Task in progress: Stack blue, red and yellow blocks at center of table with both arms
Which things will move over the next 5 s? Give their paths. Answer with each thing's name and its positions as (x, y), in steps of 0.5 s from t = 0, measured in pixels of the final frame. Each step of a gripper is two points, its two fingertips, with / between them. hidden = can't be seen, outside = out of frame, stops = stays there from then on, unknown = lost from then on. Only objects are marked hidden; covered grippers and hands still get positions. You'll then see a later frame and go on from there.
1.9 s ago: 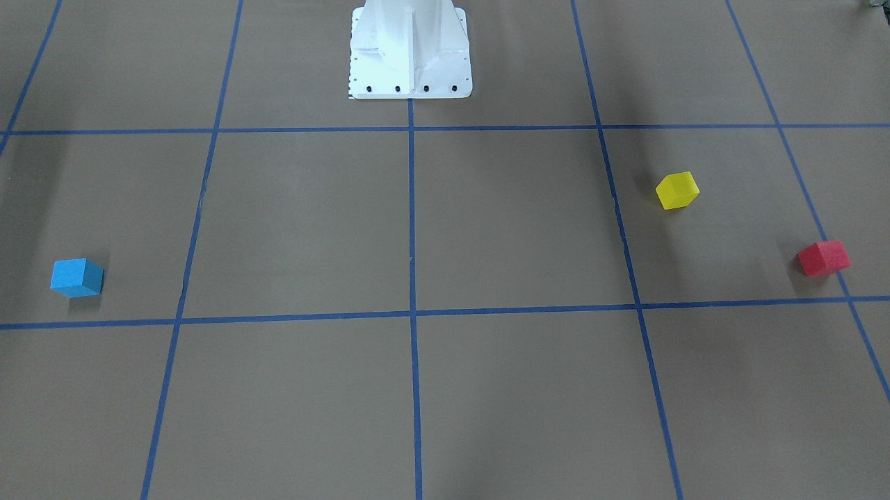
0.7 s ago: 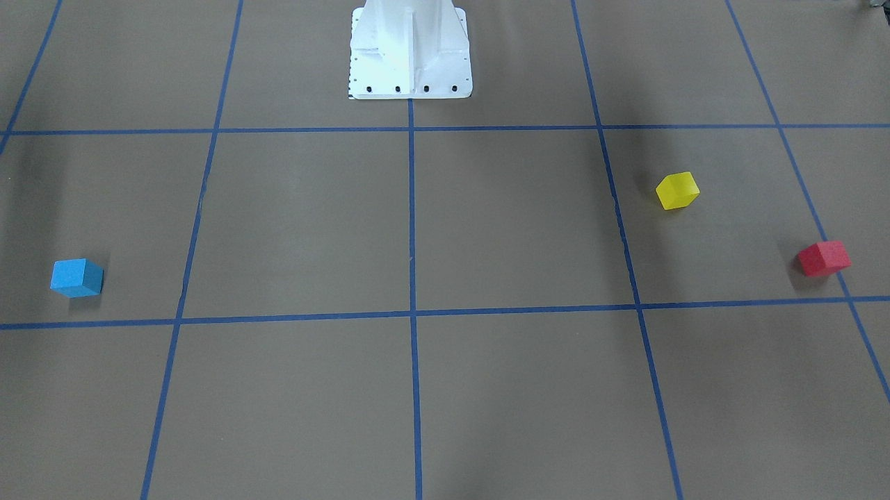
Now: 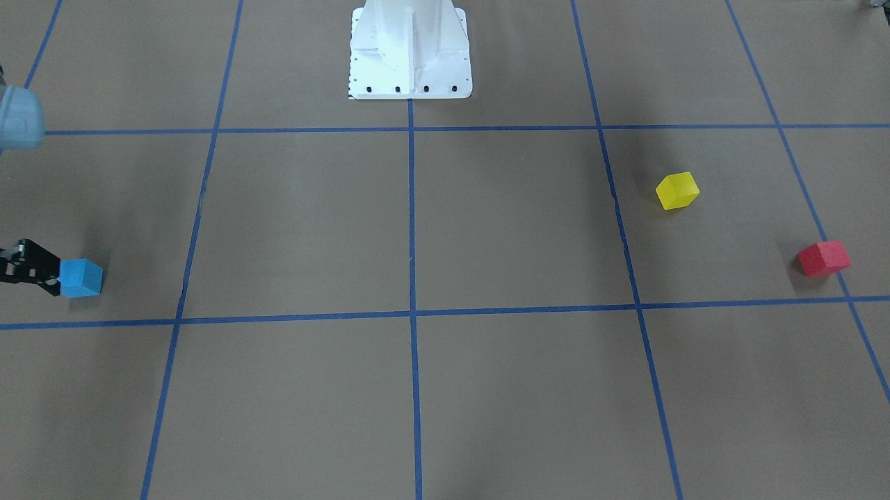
blue block: (78, 278) (78, 278) (78, 278) (78, 278) (78, 278) (97, 291) (125, 310) (196, 306) (300, 286) (405, 266) (414, 262)
robot's right gripper: (54, 291)/outside (85, 300)/(23, 311) (81, 285)/(22, 294) (99, 271)/(44, 280) (101, 261)/(51, 271) (109, 271)/(78, 277) (118, 289)/(86, 296) (276, 293)/(242, 300) (399, 259)/(369, 264) (430, 248)/(401, 251) (425, 246)/(397, 249)

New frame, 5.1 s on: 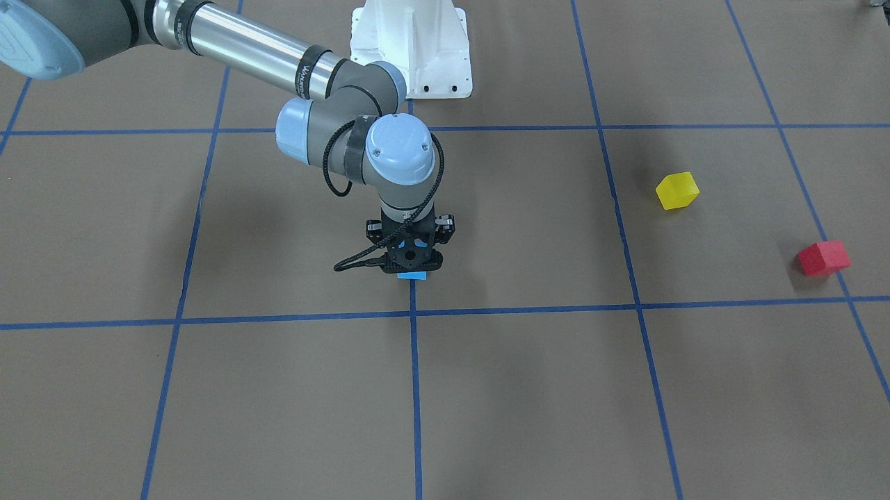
robot's left gripper: outside outside outside (878, 245)/(825, 247) (888, 265)/(837, 266) outside/(843, 268) (889, 267)/(841, 270) (864, 270)/(818, 273) (851, 262)/(806, 265) (847, 254)/(804, 256) (831, 260)/(805, 260)
robot's right gripper: (425, 245)/(397, 248) (433, 244)/(394, 247) (413, 267)/(362, 273) (297, 320)/(238, 332) (212, 348)/(148, 364) (205, 349)/(141, 366) stops

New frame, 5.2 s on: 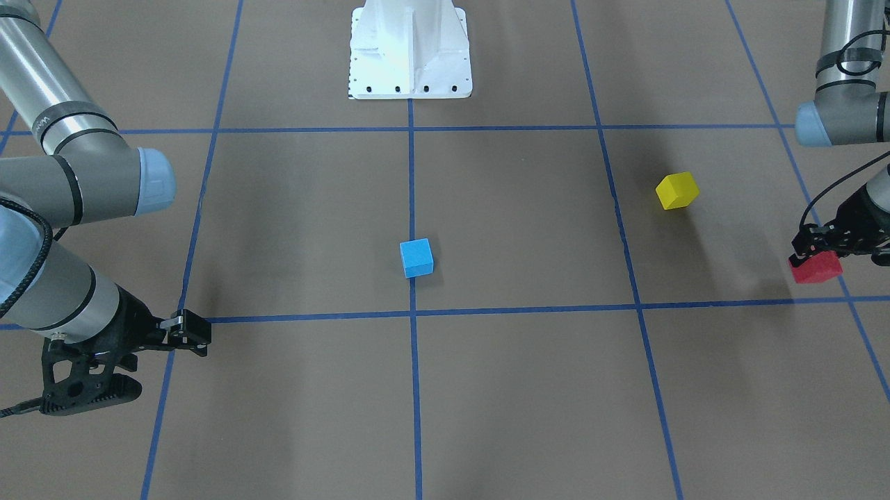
red block: (815, 265) (695, 280) (581, 291) (509, 278) (438, 266) (428, 257) (420, 250) stops
robot's left gripper: (821, 264)/(794, 264) (755, 292)/(721, 294) (583, 286)/(549, 291) (473, 276)/(442, 281) (453, 266)/(424, 271) (440, 253)/(411, 259) (434, 248)/(406, 254) (429, 241)/(401, 247) (430, 239)/(402, 245) (436, 227)/(387, 237) (501, 202)/(445, 209)
robot's right gripper: (203, 349)/(139, 364) (202, 349)/(138, 364) (202, 348)/(138, 363) (198, 348)/(135, 362) (195, 349)/(131, 363) (194, 349)/(131, 363) (193, 350)/(128, 364) (191, 351)/(126, 365) (187, 353)/(122, 367) (181, 355)/(115, 369) (179, 356)/(113, 370)

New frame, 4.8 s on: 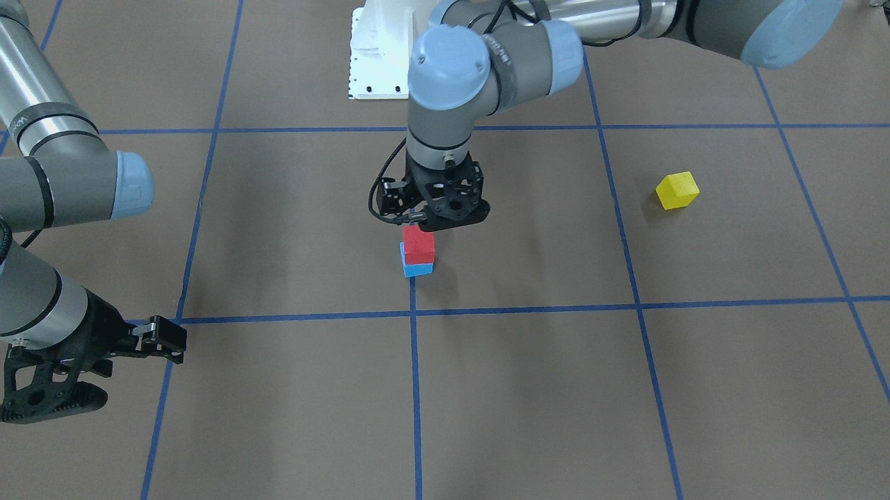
yellow block: (677, 190) (677, 190) (677, 190) (677, 190) (677, 190) (677, 190) (677, 190) (677, 190) (667, 181) (657, 171) (623, 174)
robot's left gripper: (454, 210)/(402, 219) (645, 208)/(584, 209) (777, 204)/(720, 201) (785, 212)/(736, 217) (742, 220)/(699, 230) (725, 213)/(683, 224) (709, 207)/(669, 216) (705, 199)/(664, 208) (693, 191)/(663, 196) (691, 156)/(666, 160) (643, 176)/(612, 181)

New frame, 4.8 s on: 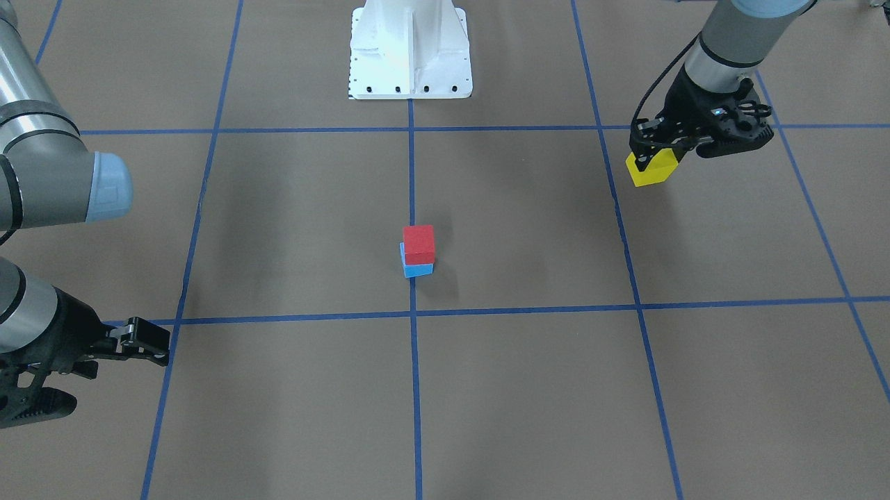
yellow block: (651, 165) (573, 188) (495, 211) (421, 233) stops
robot's left gripper: (670, 161)/(641, 166) (574, 212)/(538, 216) (465, 236)/(429, 239) (442, 234)/(409, 237) (443, 233)/(411, 235) (440, 232)/(408, 234) (438, 232)/(407, 234) (437, 232)/(402, 235) (455, 233)/(398, 238) (649, 253)/(588, 252) outside/(864, 264)
robot's right gripper: (165, 358)/(99, 371) (162, 359)/(95, 372) (161, 359)/(95, 372) (160, 358)/(94, 371) (160, 358)/(94, 371) (159, 358)/(93, 371) (155, 359)/(88, 371) (151, 360)/(84, 372) (147, 361)/(80, 374) (142, 359)/(75, 372) (93, 358)/(27, 372)

